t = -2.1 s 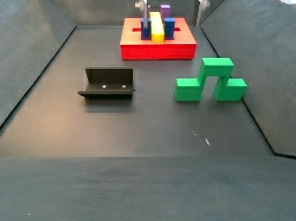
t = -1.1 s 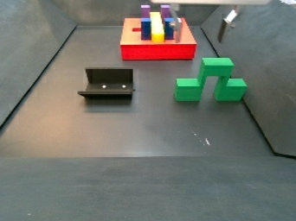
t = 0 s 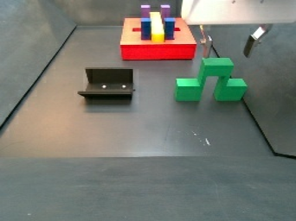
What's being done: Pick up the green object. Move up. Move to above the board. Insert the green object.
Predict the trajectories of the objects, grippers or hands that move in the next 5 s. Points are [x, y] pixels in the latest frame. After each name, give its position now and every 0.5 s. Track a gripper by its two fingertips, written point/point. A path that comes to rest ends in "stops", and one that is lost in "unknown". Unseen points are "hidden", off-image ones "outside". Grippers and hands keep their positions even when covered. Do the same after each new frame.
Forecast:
gripper: [205, 55]/[243, 55] [206, 57]/[245, 56] [200, 57]/[238, 56] [198, 59]/[236, 58] [195, 59]/[234, 59] [194, 63]/[231, 62] [195, 67]/[232, 65] [194, 72]/[231, 70] [195, 73]/[231, 71] [204, 71]/[221, 71] [204, 71]/[221, 70]

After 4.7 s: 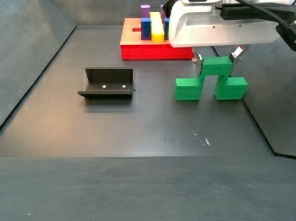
green arch-shaped block: [211, 80] [212, 78] [209, 76] [218, 47] [227, 18] hidden hidden hidden hidden [155, 0] [153, 3]
gripper: [204, 71]/[220, 71] [204, 70]/[220, 69] [201, 68]/[217, 67] [204, 50]/[222, 50] outside outside outside outside outside outside outside

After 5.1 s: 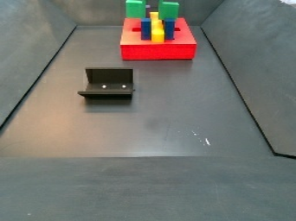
green arch-shaped block: [153, 3] [153, 6] [157, 8] [157, 7] [157, 11] [157, 15] [157, 15] [156, 15] [156, 17] [158, 20] [157, 24]
gripper: outside outside outside outside [150, 1]/[162, 1] [150, 4]/[162, 4] [151, 4]/[162, 5] [149, 4]/[160, 5] [150, 6]/[161, 6] [151, 9]/[162, 9] [151, 18]/[162, 18]

